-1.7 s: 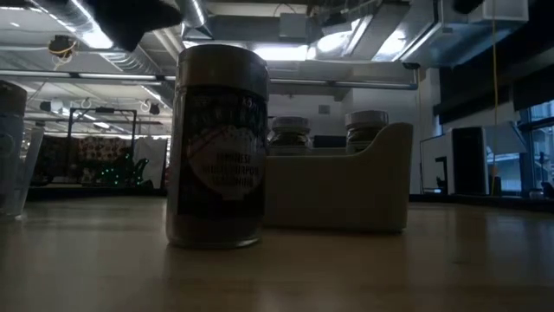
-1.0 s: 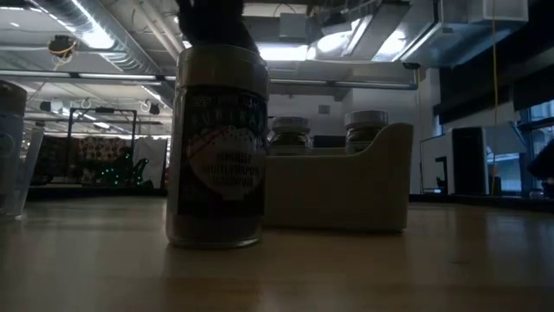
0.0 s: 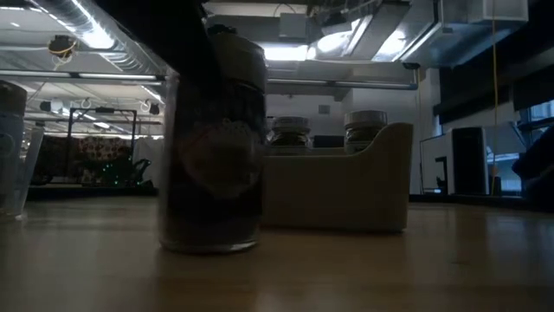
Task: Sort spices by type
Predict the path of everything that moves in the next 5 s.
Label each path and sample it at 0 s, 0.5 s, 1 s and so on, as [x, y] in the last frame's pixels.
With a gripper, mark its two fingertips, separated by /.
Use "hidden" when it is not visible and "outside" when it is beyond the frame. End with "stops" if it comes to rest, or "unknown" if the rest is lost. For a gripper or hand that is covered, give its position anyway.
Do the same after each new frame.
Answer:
robot's left gripper: [246, 116]/[225, 92] outside outside outside outside outside outside [56, 6]/outside [93, 16]/outside [99, 11]/outside [96, 10]/outside
robot's right gripper: [531, 198]/[520, 172] [493, 178]/[495, 159] [479, 171]/[483, 154] [467, 173]/[476, 156] [448, 194]/[467, 172] [453, 199]/[470, 176] [443, 207]/[466, 187] [507, 185]/[491, 163] outside outside outside

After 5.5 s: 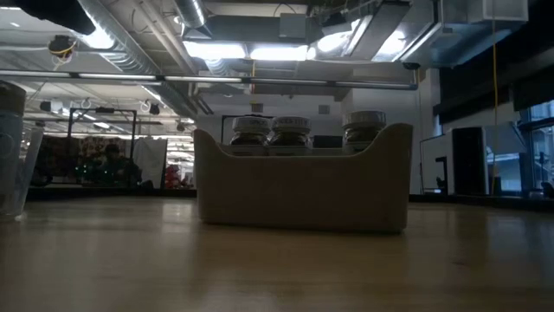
Everything seasoning jar with white lid: hidden hidden hidden [454, 36] [358, 41] [350, 84] [361, 125] [356, 149] [348, 156] [344, 157] [342, 158]
robot's left gripper: [93, 27]/outside [91, 28]/outside [84, 21]/outside [72, 31]/outside [71, 34]/outside [72, 38]/outside [72, 37]/outside [74, 36]/outside [74, 37]/outside [110, 41]/[83, 26] [145, 88]/[144, 88]
robot's right gripper: outside outside outside outside/[542, 49] [339, 22]/[343, 38] [346, 89]/[346, 96] [367, 148]/[362, 144] [362, 160]/[357, 154] [370, 132]/[358, 136] [363, 2]/[348, 32] [367, 75]/[364, 83]

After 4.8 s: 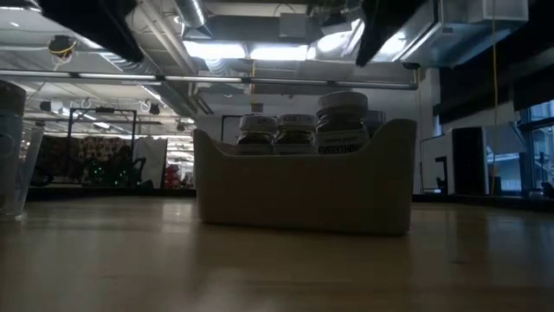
robot's left gripper: [139, 57]/[134, 56] [173, 92]/[173, 92] [176, 83]/[176, 82] [160, 92]/[160, 92] [162, 78]/[161, 78] [153, 76]/[153, 75] [143, 71]/[142, 70] [139, 67]/[138, 66] [141, 77]/[140, 77] stops
robot's right gripper: [366, 48]/[359, 59] [371, 91]/[370, 98] [378, 110]/[378, 113] [404, 117]/[404, 118] [418, 119]/[418, 120] [423, 114]/[423, 115] [424, 113]/[423, 114] [428, 92]/[427, 93] stops

